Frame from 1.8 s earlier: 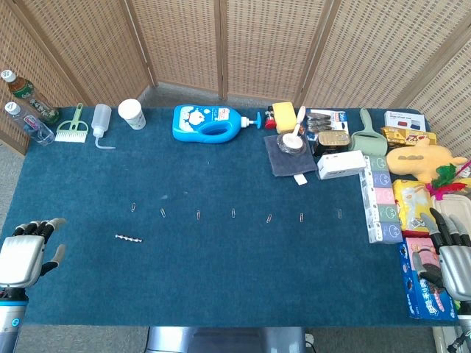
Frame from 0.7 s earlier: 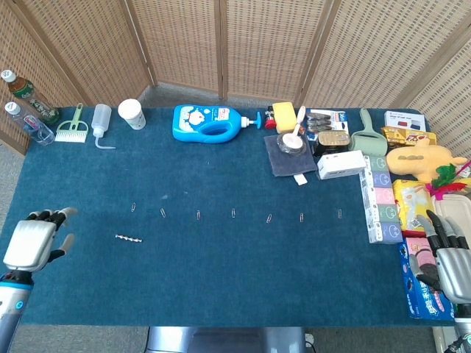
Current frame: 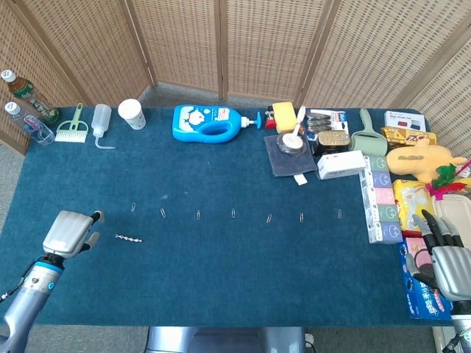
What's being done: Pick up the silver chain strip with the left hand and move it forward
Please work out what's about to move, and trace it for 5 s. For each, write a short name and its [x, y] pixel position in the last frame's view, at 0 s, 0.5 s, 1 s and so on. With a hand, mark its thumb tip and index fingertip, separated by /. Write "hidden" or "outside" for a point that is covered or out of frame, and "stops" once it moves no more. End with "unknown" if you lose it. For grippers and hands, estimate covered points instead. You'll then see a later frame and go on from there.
silver chain strip: [129, 238] [129, 238] [129, 238] [129, 238] [129, 238] [129, 238] [129, 238] [130, 237] [131, 234] [131, 223] [126, 213]
left hand: [98, 234]/[102, 219] [107, 238]/[111, 225] [116, 241]/[121, 229] [128, 241]/[132, 231] [137, 243]/[141, 233] [136, 244]/[140, 235] [137, 244]/[140, 235] [136, 243]/[139, 235] [136, 240]/[137, 234] [133, 228]/[134, 223] [126, 216]/[127, 211]
right hand: [408, 254]/[414, 215] [412, 256]/[417, 217] [415, 257]/[422, 219] [419, 258]/[427, 220] [424, 260]/[432, 221] stops

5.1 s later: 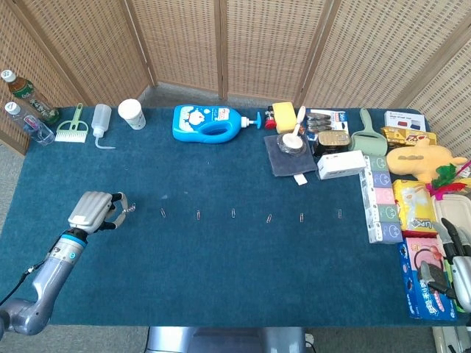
silver chain strip: [125, 212] [123, 212] [131, 211] [143, 213] [159, 214] [176, 213] [190, 215] [182, 200] [170, 182] [175, 178] [181, 179]
metal paper clip: [133, 207] [133, 207] [141, 204] [154, 205] [169, 207] [187, 206] [201, 209] [192, 193] [180, 176] [176, 182] [177, 191]
metal paper clip: [163, 213] [163, 213] [163, 213] [163, 213] [166, 211] [183, 211] [197, 213] [189, 197] [177, 180] [175, 182] [177, 188]
metal paper clip: [198, 215] [198, 215] [198, 215] [198, 215] [198, 215] [198, 215] [198, 215] [188, 199] [176, 182] [175, 182] [177, 187]
left hand: [124, 214]/[125, 209] [123, 214]/[124, 208] [130, 214]/[131, 207] [143, 215]/[145, 209] [159, 217]/[161, 211] [176, 216]/[178, 210] [189, 218]/[192, 212] [181, 202]/[184, 196] [170, 185]/[172, 179] [162, 185]/[168, 162] [118, 210]/[123, 174]
right hand: [423, 262]/[433, 223] [422, 262]/[433, 223] [423, 263]/[434, 223] [423, 263]/[434, 224] [423, 263]/[433, 224] [424, 264]/[435, 225] [429, 266]/[440, 228] [429, 265]/[440, 227] [428, 264]/[439, 226] [427, 260]/[439, 222] [420, 253]/[429, 214]

